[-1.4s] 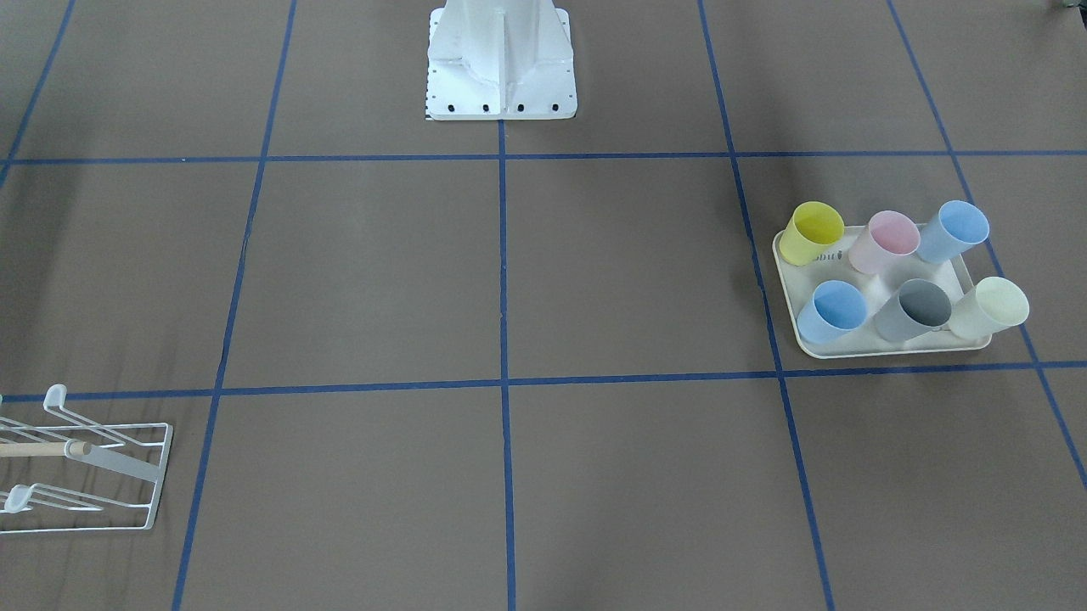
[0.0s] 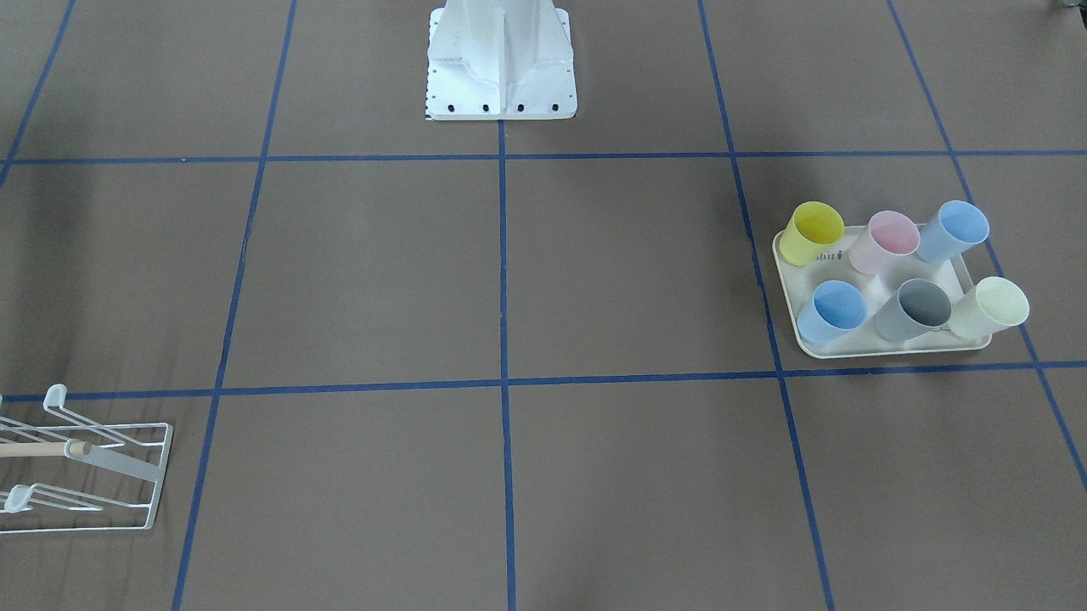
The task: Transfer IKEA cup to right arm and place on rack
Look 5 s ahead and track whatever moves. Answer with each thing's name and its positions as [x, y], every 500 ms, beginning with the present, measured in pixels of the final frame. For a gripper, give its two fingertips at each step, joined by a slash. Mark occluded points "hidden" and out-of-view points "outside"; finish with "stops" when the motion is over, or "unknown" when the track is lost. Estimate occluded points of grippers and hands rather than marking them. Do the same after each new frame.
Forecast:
light blue plastic cup: [953, 231] [953, 231] [953, 231] [953, 231] [953, 231] [953, 231] [953, 231] [951, 231] [950, 231] [948, 231] [994, 225]
robot's left gripper: outside outside/[1083, 227] [1079, 207]/[1026, 207] [1043, 207]/[995, 209] [1026, 215]/[986, 216] [1008, 229]/[969, 230] [995, 232]/[960, 232] [991, 231]/[959, 231] [977, 230]/[966, 230] [969, 228]/[967, 228] [993, 218]/[992, 218]
robot's right gripper: outside outside outside stops

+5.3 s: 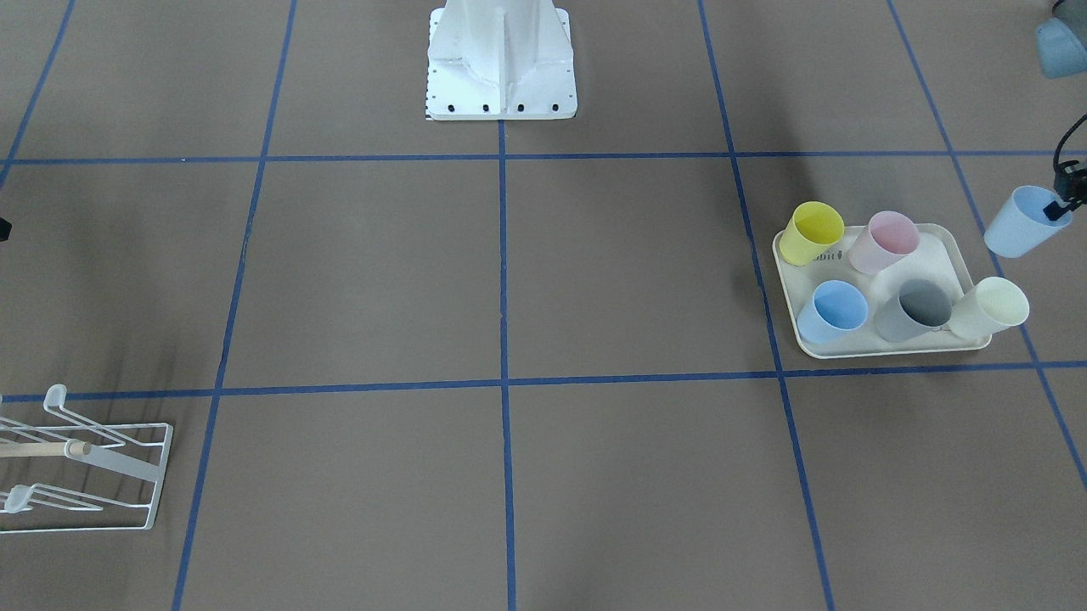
light blue plastic cup: [1026, 221] hidden hidden hidden hidden [915, 326] [782, 259] [672, 192] [647, 157] [622, 122] [598, 91]
robot's left gripper: [1049, 217]/[1048, 217] outside outside outside outside [1028, 335]/[1028, 335] [768, 253]/[768, 252] [654, 174]/[654, 173] [632, 143]/[632, 143] [619, 121]/[619, 120] [607, 95]/[608, 95]
robot's right gripper: [1, 229]/outside [2, 246]/outside outside outside outside outside [40, 180]/[15, 204] [142, 111]/[115, 159] [278, 83]/[256, 145] [344, 61]/[327, 129] [411, 27]/[397, 99]

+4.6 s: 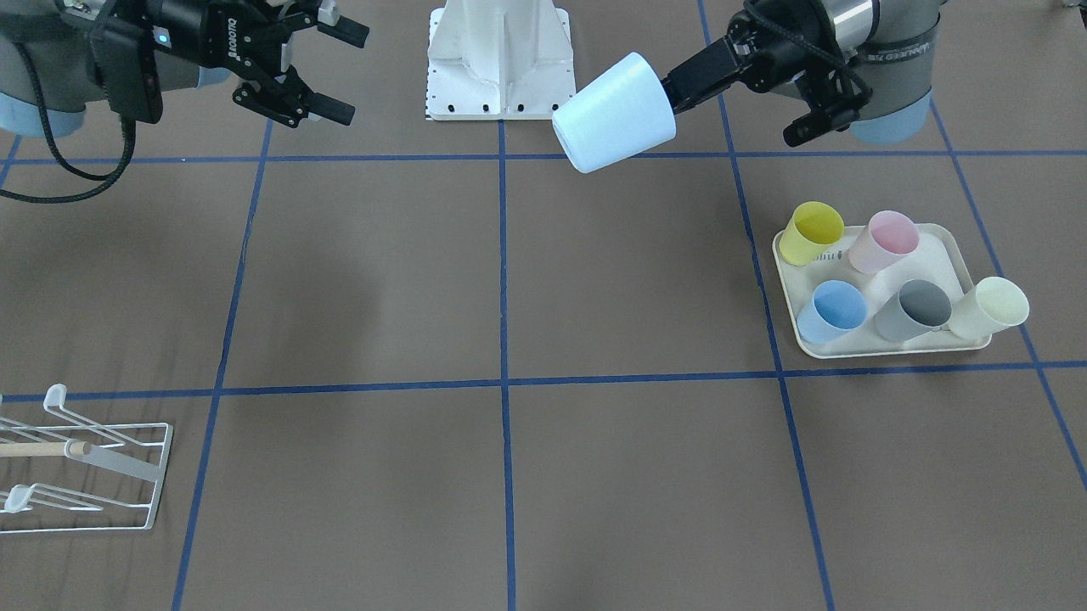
light blue plastic cup: [615, 112] [591, 83] [567, 53] [549, 32] [537, 23] [524, 15] [514, 12] [509, 16] stops
robot's left gripper: [621, 119]/[622, 118] [596, 81]/[596, 81] [570, 55]/[571, 54] [559, 35]/[559, 34] [539, 23]/[540, 22] [524, 10]/[525, 9] [522, 16]/[523, 15] [516, 17]/[516, 16] stops
robot's right gripper: [367, 50]/[351, 120] [425, 16]/[414, 90] outside/[446, 71] outside/[453, 70] outside/[461, 70] outside/[461, 73] outside/[469, 69] outside/[474, 65] outside/[477, 62] outside/[478, 63] outside/[483, 60]

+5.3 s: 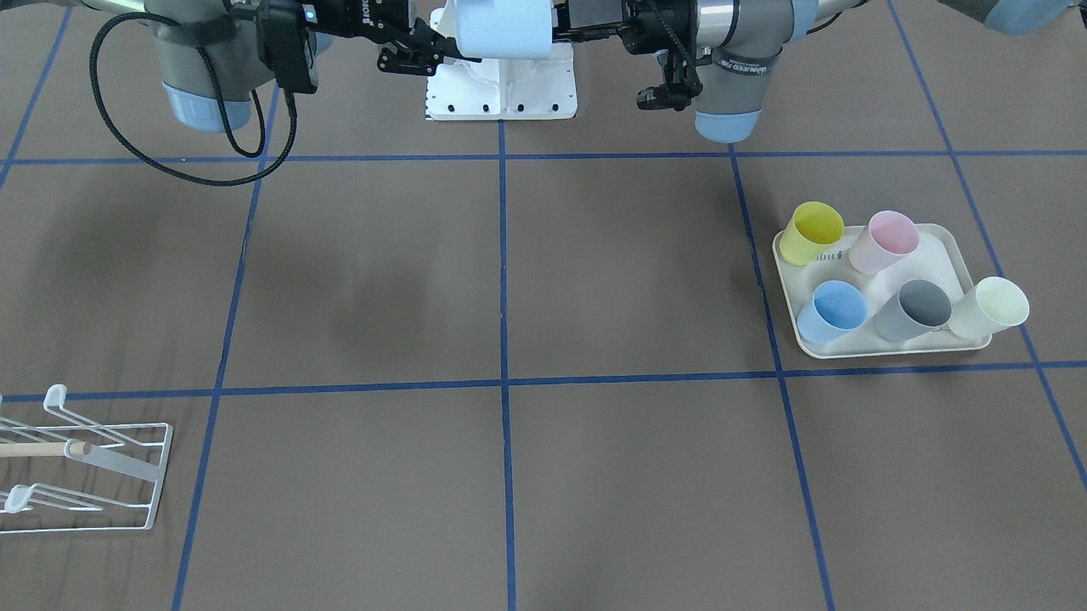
light blue plastic cup: [504, 20] [481, 31] [430, 64] [317, 145] [203, 226] [114, 290] hidden hidden hidden hidden hidden
robot's left gripper: [511, 30]/[519, 22] [520, 36]/[538, 18] [533, 53]/[555, 33] [550, 100]/[567, 66] [568, 148]/[568, 101] [569, 155]/[539, 101] [606, 154]/[552, 107] [615, 157]/[559, 112] [664, 180]/[597, 147] [767, 207]/[686, 190] [813, 215]/[731, 203]
robot's right gripper: [491, 2]/[484, 59] [486, 3]/[479, 60] [429, 36]/[425, 91] [331, 117]/[326, 165] [205, 203]/[184, 241] [90, 273]/[47, 295] [11, 297]/outside outside outside outside outside

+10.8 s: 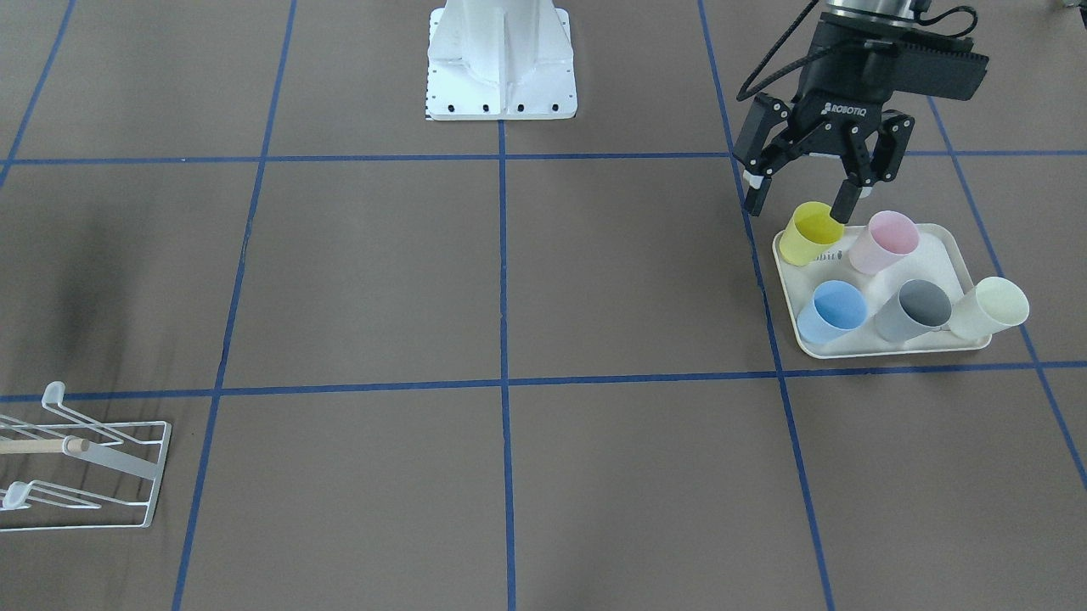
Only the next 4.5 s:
robot's left gripper: [835, 220]/[754, 213] [835, 220]/[754, 212] [836, 221]/[756, 213] [836, 221]/[756, 213] [851, 219]/[770, 211] [929, 224]/[842, 217] [1036, 236]/[943, 233] [1054, 233]/[977, 229] [1032, 216]/[969, 220] [996, 208]/[942, 217]
robot's right gripper: outside outside outside outside outside outside outside outside [2, 312]/outside [52, 304]/outside

